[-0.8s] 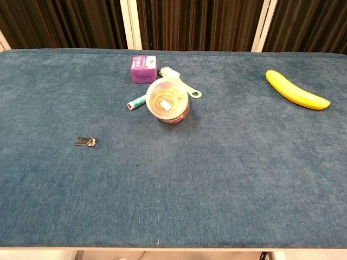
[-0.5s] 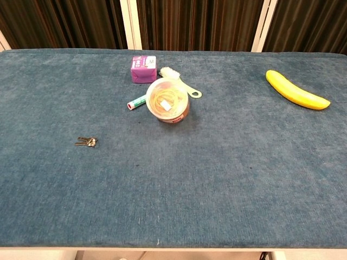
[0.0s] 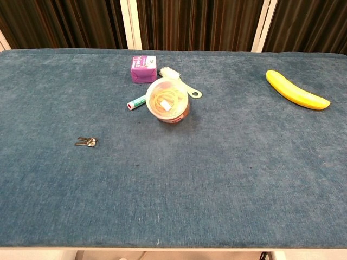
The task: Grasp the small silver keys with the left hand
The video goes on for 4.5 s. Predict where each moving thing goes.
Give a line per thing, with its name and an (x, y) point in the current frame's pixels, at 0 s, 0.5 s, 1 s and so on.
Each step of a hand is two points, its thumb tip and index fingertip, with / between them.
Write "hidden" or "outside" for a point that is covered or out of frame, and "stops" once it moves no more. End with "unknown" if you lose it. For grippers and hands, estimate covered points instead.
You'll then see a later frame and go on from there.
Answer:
small silver keys: (87, 142) (87, 142) (87, 142) (87, 142) (87, 142) (87, 142) (87, 142) (87, 141) (85, 139) (75, 100)
five-fingered robot hand: outside outside (25, 141)/(58, 107) (71, 149)/(96, 124) (83, 149)/(101, 131) (89, 151)/(102, 137) (93, 150)/(101, 140) (93, 144)/(97, 142) (89, 140)/(92, 141) (74, 93)/(78, 94)

